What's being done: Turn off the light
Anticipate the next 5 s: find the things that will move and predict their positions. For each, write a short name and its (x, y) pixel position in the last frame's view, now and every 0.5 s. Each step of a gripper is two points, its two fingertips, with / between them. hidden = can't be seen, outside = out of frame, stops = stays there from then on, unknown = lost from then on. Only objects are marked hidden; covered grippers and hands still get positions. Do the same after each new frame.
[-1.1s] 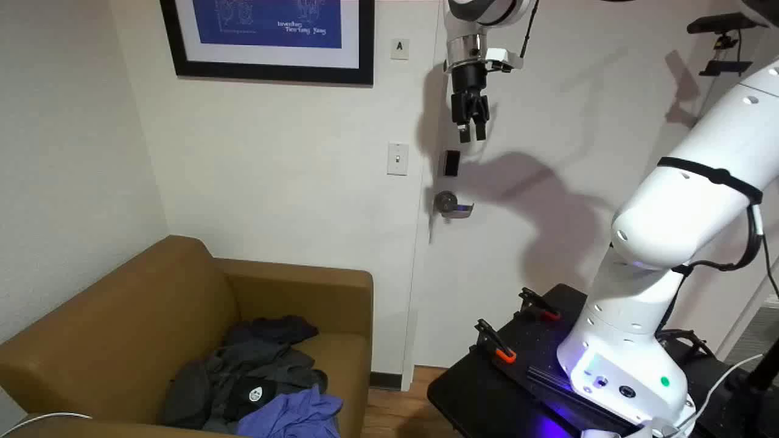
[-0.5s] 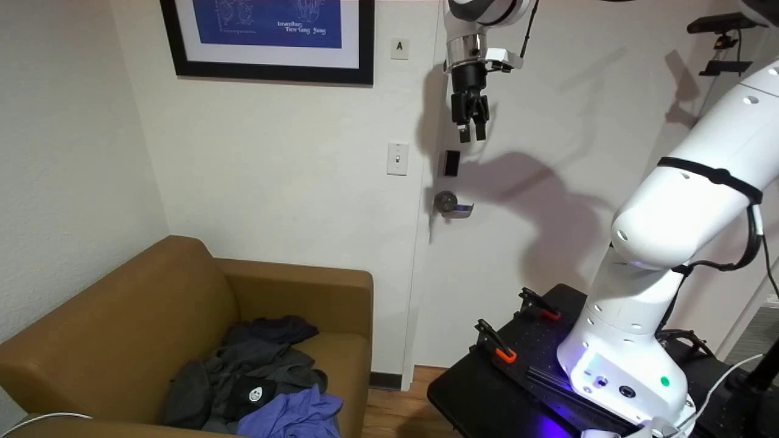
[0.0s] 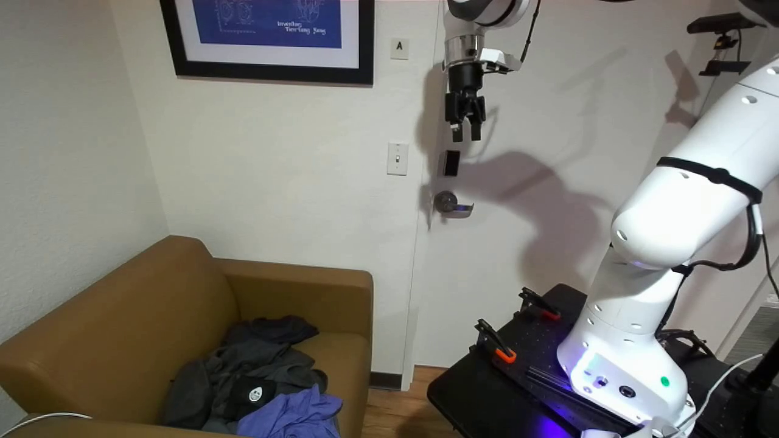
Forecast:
gripper: (474, 141)/(458, 142) (451, 134)/(430, 135) (433, 129)/(410, 133) (427, 125)/(402, 126) (402, 129)/(374, 122) (394, 137)/(379, 134) (395, 138)/(395, 138) (398, 145)/(397, 145) stops

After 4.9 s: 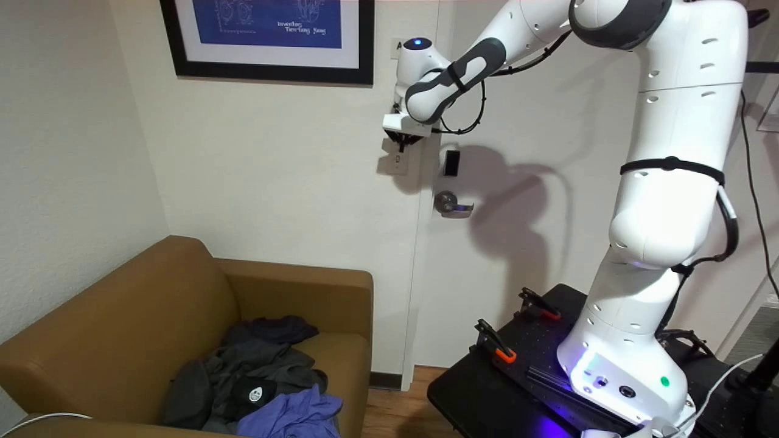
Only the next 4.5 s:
gripper: (402, 150)/(401, 150) (396, 152)/(395, 152) (396, 153)/(396, 153) (399, 155)/(398, 155) (398, 159)/(398, 159) (396, 162)/(395, 162) (387, 161)/(387, 161) (398, 151)/(397, 151) (401, 142)/(394, 141) (404, 143)/(391, 143)

